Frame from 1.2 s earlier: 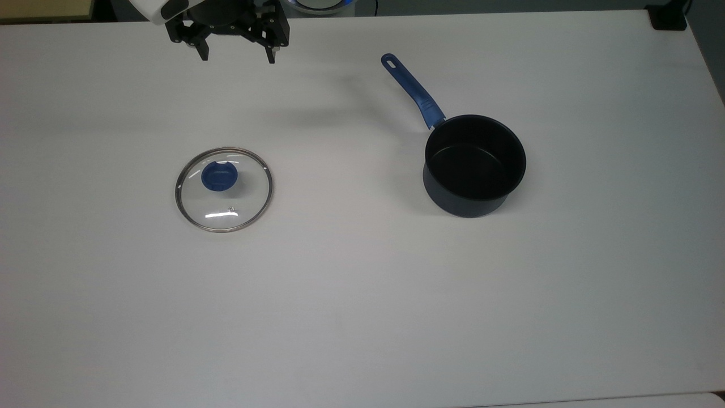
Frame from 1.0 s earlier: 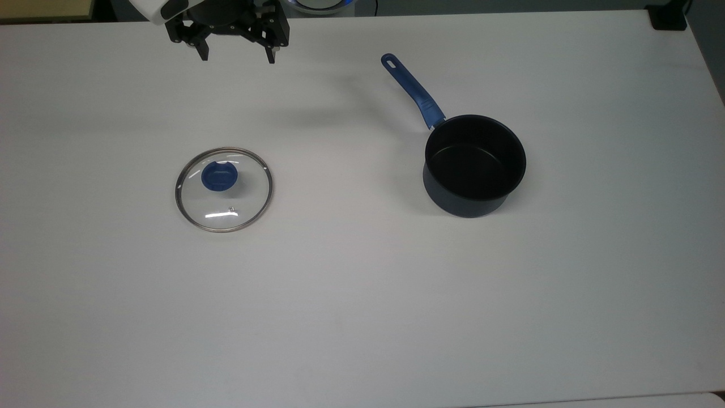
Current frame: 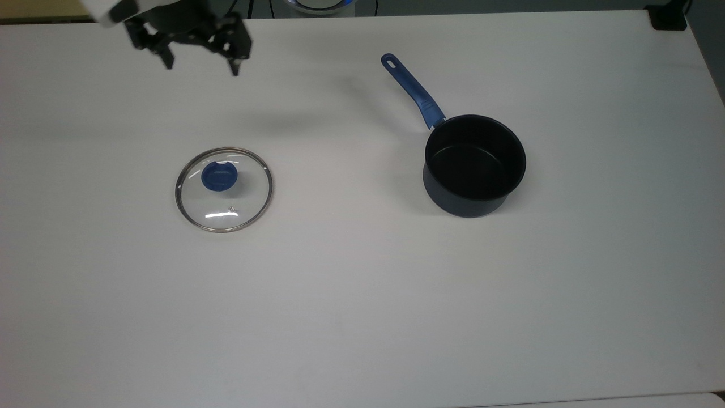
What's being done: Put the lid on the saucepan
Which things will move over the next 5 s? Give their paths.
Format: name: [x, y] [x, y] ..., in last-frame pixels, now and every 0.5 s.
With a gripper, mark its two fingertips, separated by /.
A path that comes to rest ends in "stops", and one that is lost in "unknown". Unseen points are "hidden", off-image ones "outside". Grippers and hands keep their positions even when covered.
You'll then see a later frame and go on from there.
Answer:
glass lid with blue knob: [224, 188] [224, 188] [224, 188] [224, 188] [225, 188] [227, 187] [224, 177] [245, 154] [324, 143] [420, 133] [460, 139]
gripper: [173, 66]/[233, 72] [138, 104]/[194, 109] [163, 143]/[216, 145] [192, 173]/[242, 175] [203, 179]/[246, 181] [207, 180]/[239, 182] [201, 167]/[234, 170] [208, 146]/[243, 149] [294, 133]/[329, 134] [403, 120]/[436, 121] [446, 128]/[477, 130]

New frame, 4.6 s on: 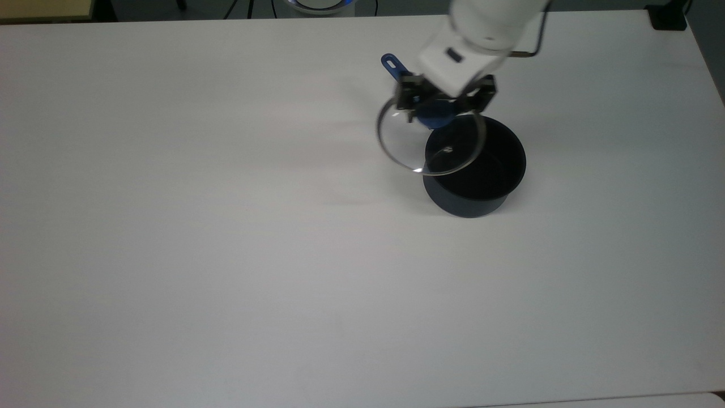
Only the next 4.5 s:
glass lid with blue knob: [432, 131] [464, 140] [468, 149] [473, 153] [478, 156] stops
gripper: [412, 119]/[446, 120] [449, 130]/[480, 132] [452, 137]/[482, 140] [458, 144]/[488, 147] [464, 145]/[494, 148] [464, 148]/[497, 152] [458, 148]/[506, 153] [440, 111]/[496, 115] [330, 73]/[392, 76] [256, 43]/[319, 48]

